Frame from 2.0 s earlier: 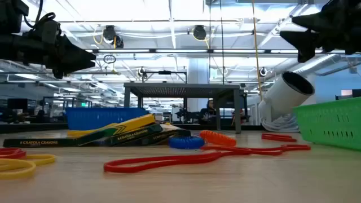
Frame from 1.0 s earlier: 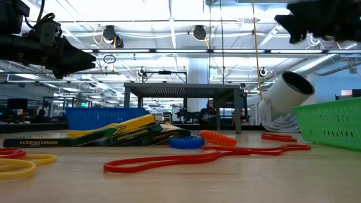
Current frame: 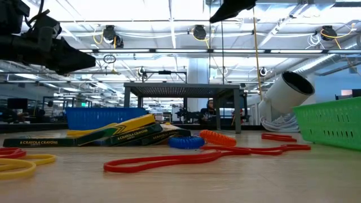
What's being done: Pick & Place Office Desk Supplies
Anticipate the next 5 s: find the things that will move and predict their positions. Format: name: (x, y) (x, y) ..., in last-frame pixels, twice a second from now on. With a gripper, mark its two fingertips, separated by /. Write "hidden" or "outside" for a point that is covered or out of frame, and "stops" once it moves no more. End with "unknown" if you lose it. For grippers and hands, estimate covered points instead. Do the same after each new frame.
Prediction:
purple spiral hair tie: hidden hidden hidden hidden hidden hidden hidden hidden hidden (201, 133) (188, 104)
robot's right gripper: (212, 11)/(209, 16) (212, 35)/(204, 43) (223, 76)/(210, 84) (205, 85)/(195, 91) (206, 105)/(198, 109) (212, 121)/(202, 123) (216, 134)/(205, 134) (217, 139)/(207, 139) (217, 142)/(210, 141) (206, 139)/(206, 139) (186, 105)/(186, 105)

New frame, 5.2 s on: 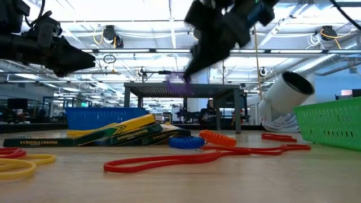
purple spiral hair tie: (180, 85) (153, 4) (145, 3) (137, 2) (131, 1) (129, 2) (128, 1) (111, 4) hidden hidden hidden
robot's left gripper: (96, 64)/(95, 59) (96, 44)/(91, 35) (99, 18)/(91, 7) (125, 10)/(117, 0) outside outside outside outside (69, 2)/(67, 0) outside outside
robot's right gripper: (178, 65)/(178, 65) outside outside outside outside outside outside outside outside (176, 12)/(180, 20) (184, 14)/(187, 24)

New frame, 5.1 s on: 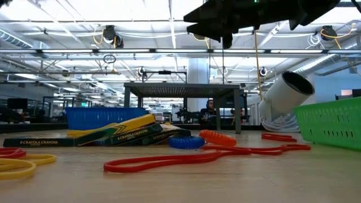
robot's left gripper: outside outside outside outside (7, 51)/outside (29, 85)/(1, 81) (23, 118)/outside (27, 130)/outside (32, 132)/(2, 136) (38, 129)/(8, 132) (24, 168)/outside
robot's right gripper: (184, 11)/(187, 21) outside/(187, 4) outside/(187, 4) outside/(187, 9) stops

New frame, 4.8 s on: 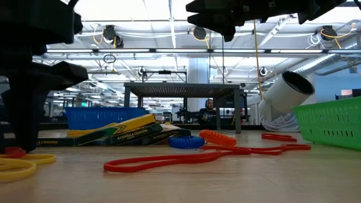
red rubber band: (9, 153) (9, 153) (10, 154) (20, 131) (48, 82) (98, 61) (148, 41) (186, 23) (192, 18) (198, 18) (196, 19)
robot's left gripper: (23, 162)/outside (16, 172)/outside (1, 176)/outside (28, 109)/(27, 109) (88, 41)/(88, 41) (148, 10)/(148, 10) (176, 11)/(176, 11) outside outside outside outside
robot's right gripper: (185, 0)/(187, 12) (185, 0)/(187, 12) (185, 0)/(187, 12) outside/(187, 10) outside/(188, 3) outside outside outside outside outside outside

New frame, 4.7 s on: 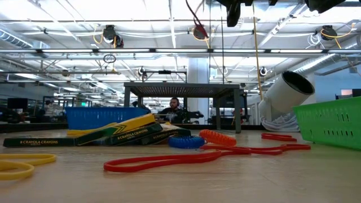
red rubber band: (198, 18) (194, 19) (217, 9) hidden (274, 51) (306, 53) hidden hidden hidden hidden hidden
robot's right gripper: outside outside outside outside outside (311, 12)/(311, 12) (353, 53)/(353, 53) outside outside outside (329, 33)/(326, 46)

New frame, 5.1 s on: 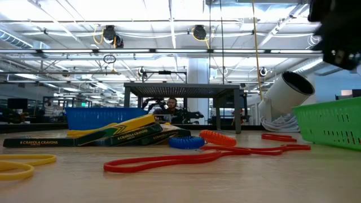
red rubber band: (278, 138) (278, 138) (278, 138) (278, 138) (278, 138) (278, 138) (278, 138) (278, 138) (278, 138) (278, 138) (251, 111)
robot's left gripper: outside outside (122, 6)/outside (113, 16)/(115, 13) (108, 17)/(111, 15) (109, 28)/(108, 22) (117, 38)/(116, 31) stops
robot's right gripper: (321, 17)/(317, 32) outside outside (249, 30)/(249, 35) (266, 68)/(266, 70) (258, 77)/(258, 80) (268, 102)/(263, 103) (261, 120)/(256, 121) (275, 137)/(269, 137) (270, 141)/(270, 141) (249, 105)/(249, 105)

